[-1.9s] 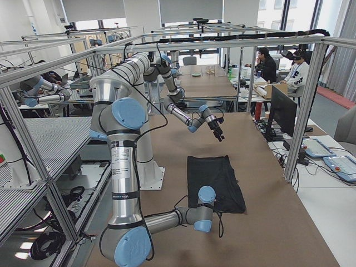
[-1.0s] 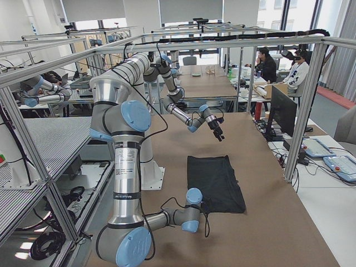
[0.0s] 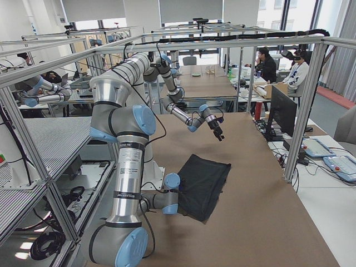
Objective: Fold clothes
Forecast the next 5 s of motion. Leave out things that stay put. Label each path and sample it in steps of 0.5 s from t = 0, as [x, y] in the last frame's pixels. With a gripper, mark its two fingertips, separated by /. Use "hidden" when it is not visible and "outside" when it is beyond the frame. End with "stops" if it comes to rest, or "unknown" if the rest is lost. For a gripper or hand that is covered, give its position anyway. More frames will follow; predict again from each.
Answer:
black garment: [199, 186] [194, 186] [190, 186] [190, 186] [190, 186] [190, 186] [190, 186] [190, 186] [190, 185] [192, 183] [201, 180]
left gripper: [170, 198]/[172, 197] [173, 199]/[176, 198] [176, 200]/[180, 199] [181, 201]/[185, 200] [187, 202]/[191, 200] [190, 202]/[194, 201] stops
right gripper: [220, 141]/[224, 138] [219, 142]/[224, 139] [218, 143]/[222, 140] [208, 147]/[212, 145] [199, 152]/[203, 150] [194, 154]/[197, 153] [193, 154]/[195, 154] [192, 154]/[194, 154] [191, 154]/[193, 153] [198, 150]/[199, 150] [215, 152]/[216, 151]

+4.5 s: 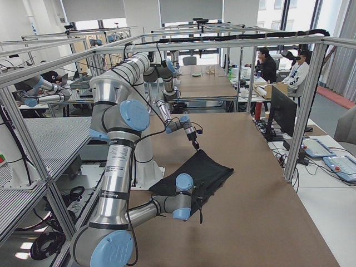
black garment: [192, 183] [201, 180] [210, 182] [217, 184] stops
left gripper: [190, 202]/[194, 201] [190, 202]/[194, 201] [190, 202]/[194, 201] [190, 202]/[194, 201] [194, 199]/[197, 198] [203, 193]/[206, 192] [213, 188]/[216, 186] [234, 189]/[236, 187] [246, 191]/[248, 189] [250, 194]/[253, 192] [251, 196]/[253, 193]
right gripper: [198, 150]/[199, 150] [216, 153]/[217, 151] [232, 159]/[233, 158] [243, 164]/[245, 163] [246, 163]/[248, 161] [247, 158]/[249, 156] [247, 153]/[249, 151] [240, 149]/[242, 147] stops

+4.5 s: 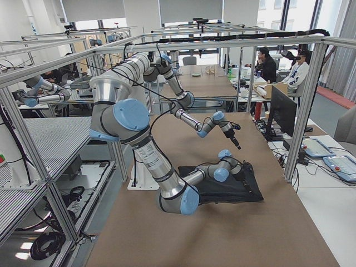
left gripper: [250, 194]/[253, 192] [251, 196]/[253, 194] [251, 197]/[254, 195] [252, 199]/[254, 197] [253, 202]/[255, 200] [254, 205]/[256, 204] [255, 209]/[257, 208] [255, 214]/[257, 212] [249, 202]/[251, 200] [239, 200]/[241, 198] [231, 199]/[233, 197]

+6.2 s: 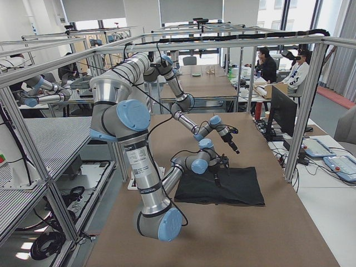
left gripper: [218, 188]/[221, 186] [214, 194]/[217, 193] [211, 201]/[213, 199] [207, 198]/[209, 196] [203, 193]/[206, 192] [199, 188]/[202, 187] [189, 189]/[193, 188] [185, 193]/[188, 191] [185, 198]/[187, 196] [185, 201]/[187, 200] [185, 197]/[187, 196]

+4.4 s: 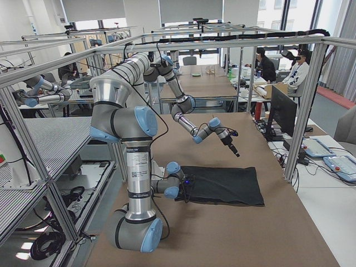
black garment: [220, 186] [220, 186] [221, 185] [222, 185] [222, 185] [223, 185] [223, 185] [224, 185] [221, 186] [214, 187] [207, 189]
left gripper: [185, 202]/[187, 201] [185, 198]/[187, 197] [186, 194]/[188, 193] [187, 192]/[188, 191] [188, 192]/[189, 192] [189, 193]/[190, 193] [189, 194]/[191, 193] [189, 194]/[191, 193] [187, 193]/[188, 193] [180, 190]/[182, 190] [174, 187]/[176, 187]
right gripper: [238, 157]/[240, 156] [235, 157]/[238, 155] [233, 156]/[237, 155] [226, 156]/[231, 156] [211, 159]/[215, 159] [196, 162]/[200, 162] [188, 164]/[191, 164] [185, 165]/[188, 165] [182, 164]/[184, 164] [179, 160]/[181, 160] [176, 156]/[177, 156]

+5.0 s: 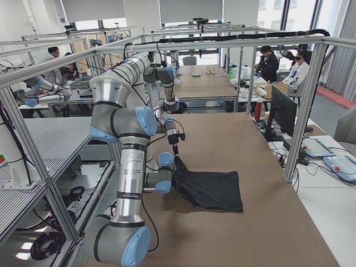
black garment: [207, 189] [210, 189] [214, 190] [217, 191] stops
left gripper: [174, 187]/[176, 187] [185, 188]/[187, 188] [196, 189]/[197, 188] [204, 192]/[206, 191] [211, 196]/[213, 195] [211, 192]/[215, 191] [212, 191]/[216, 190] [214, 192]/[218, 190] outside outside outside
right gripper: [176, 156]/[177, 156] [188, 155]/[190, 155] [200, 154]/[202, 153] [208, 156]/[210, 155] [213, 159]/[215, 158] [222, 154]/[226, 152] [228, 147]/[234, 146] [233, 138]/[237, 138] [232, 128]/[236, 127] [228, 116]/[231, 115] [226, 110]/[229, 108]

